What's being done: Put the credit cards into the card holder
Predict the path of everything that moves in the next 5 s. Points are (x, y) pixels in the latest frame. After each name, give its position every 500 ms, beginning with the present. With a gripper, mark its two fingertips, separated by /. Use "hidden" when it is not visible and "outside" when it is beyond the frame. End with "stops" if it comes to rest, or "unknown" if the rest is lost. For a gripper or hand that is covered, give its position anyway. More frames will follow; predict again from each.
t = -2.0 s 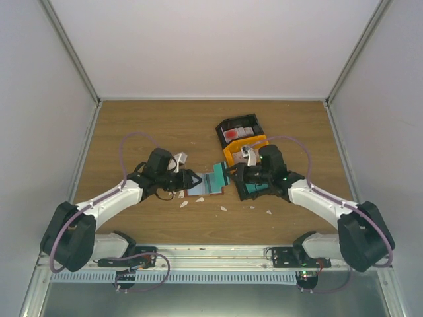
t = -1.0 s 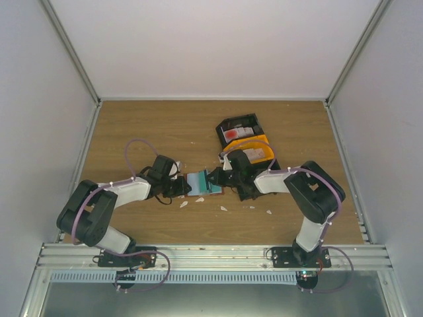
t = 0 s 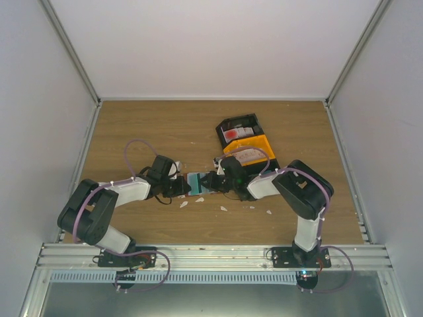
teal credit card with black stripe: (196, 184) (199, 180) (204, 178) (201, 179) (202, 180) (205, 179) (209, 176) (217, 166) (227, 168) (234, 170) (230, 176)
robot's left gripper: (188, 189)/(191, 189) (188, 188)/(193, 187) (190, 188)/(196, 186) (192, 186)/(196, 185) (189, 184)/(195, 182) (190, 186)/(196, 184) (193, 188)/(198, 186) (199, 184)/(205, 183) (210, 184)/(217, 183) (218, 186)/(224, 186) (211, 177)/(217, 177)
robot's right gripper: (200, 181)/(200, 181) (201, 178)/(201, 178) (206, 175)/(206, 175) (203, 174)/(203, 174) (207, 177)/(207, 177) (209, 176)/(210, 176) (209, 176)/(209, 176) (218, 164)/(218, 164) (230, 167)/(230, 167) (238, 166)/(238, 166) (231, 175)/(231, 175)

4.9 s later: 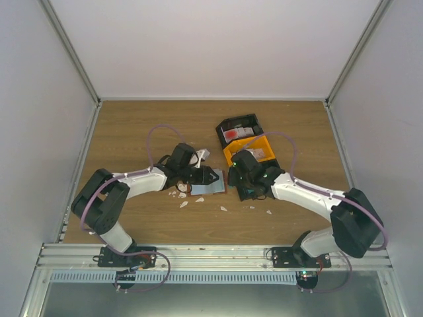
teal credit card with black stripe: (231, 176) (224, 177) (217, 178) (217, 177) (218, 176) (227, 173) (217, 177) (210, 180) (207, 180) (204, 179) (202, 179)
robot's left gripper: (212, 178)/(219, 178) (206, 182)/(212, 181) (205, 183)/(209, 182) (203, 182)/(206, 182) (207, 184)/(211, 184) (210, 186)/(215, 186) (201, 174)/(207, 174) (189, 187)/(194, 186) (189, 187)/(193, 186) stops
robot's right gripper: (233, 174)/(233, 174) (225, 177)/(226, 177) (217, 176)/(217, 176) (212, 178)/(212, 178) (219, 174)/(219, 174) (237, 170)/(237, 170) (218, 174)/(218, 174) (213, 178)/(213, 178) (210, 177)/(211, 177) (207, 176)/(207, 176) (206, 177)/(206, 177)

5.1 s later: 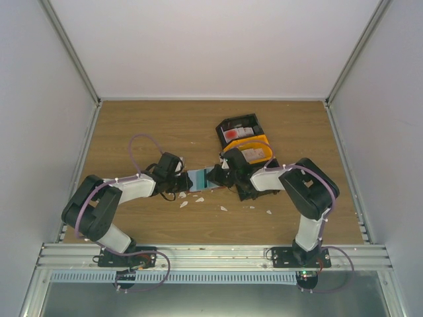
robot's left gripper: (187, 184)/(191, 184) (187, 184)/(192, 183) (187, 184)/(193, 183) (188, 184)/(193, 183) (186, 184)/(194, 182) (174, 181)/(192, 178) (166, 190)/(185, 185) (171, 192)/(181, 187) (178, 187)/(188, 182) (186, 182)/(195, 177) (192, 182)/(199, 176)
robot's right gripper: (206, 177)/(206, 177) (202, 178)/(204, 179) (199, 176)/(208, 178) (198, 179)/(203, 179) (199, 174)/(208, 174) (215, 172)/(229, 172) (222, 179)/(235, 179) (213, 179)/(225, 177) stops

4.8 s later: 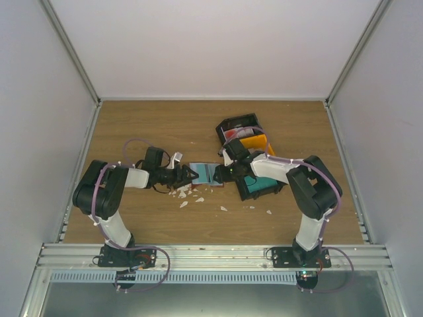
robot's left gripper: (191, 181)/(198, 176) (192, 183)/(199, 177) (192, 184)/(199, 177) (190, 185)/(199, 177) (199, 179)/(206, 171) (198, 177)/(207, 171) (204, 174)/(211, 170) (211, 179)/(215, 176) (211, 180)/(214, 178) (198, 180)/(207, 176) (195, 183)/(204, 179)
robot's right gripper: (214, 179)/(223, 178) (213, 179)/(222, 177) (208, 181)/(220, 177) (206, 182)/(219, 177) (204, 182)/(217, 177) (203, 182)/(216, 177) (213, 179)/(227, 177) (219, 172)/(227, 172) (217, 179)/(223, 179) (216, 180)/(218, 179) (211, 183)/(213, 182)

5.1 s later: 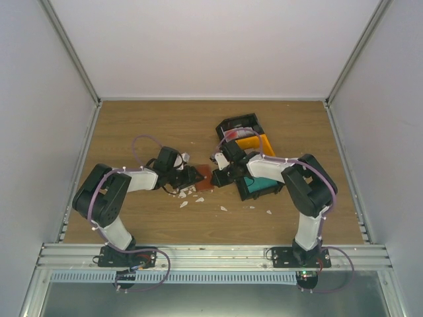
brown card holder: (204, 178) (205, 180) (205, 190) (205, 195) stops
robot's left gripper: (196, 182)/(203, 179) (199, 182)/(201, 182) (200, 192)/(202, 192) (200, 196)/(202, 196) (200, 196)/(202, 196) (197, 200)/(203, 197) (196, 202)/(203, 199) (197, 201)/(204, 199) stops
robot's right gripper: (211, 184)/(213, 183) (211, 187)/(215, 186) (217, 189)/(225, 186) (214, 199)/(222, 192) (222, 190)/(231, 185) (216, 189)/(226, 186) (211, 188)/(222, 186) (214, 192)/(222, 189) (218, 189)/(225, 188) (216, 192)/(225, 190) (218, 194)/(223, 192)

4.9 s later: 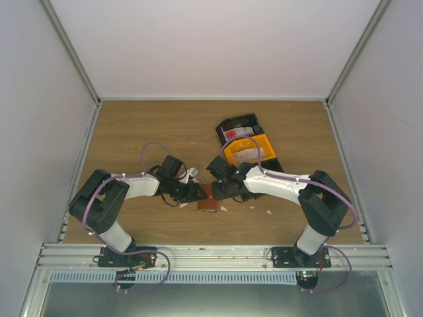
robot's left gripper: (199, 200)/(206, 198) (199, 199)/(206, 198) (194, 199)/(203, 198) (190, 200)/(196, 199) (195, 196)/(200, 194) (198, 194)/(203, 193) (194, 191)/(200, 190) (187, 199)/(192, 198) (190, 199)/(195, 197) stops
robot's right gripper: (217, 194)/(224, 192) (222, 195)/(222, 195) (219, 190)/(219, 190) (215, 186)/(215, 186) (213, 187)/(213, 187) (209, 189)/(209, 189) (207, 191)/(207, 191) (206, 193)/(206, 193) stops

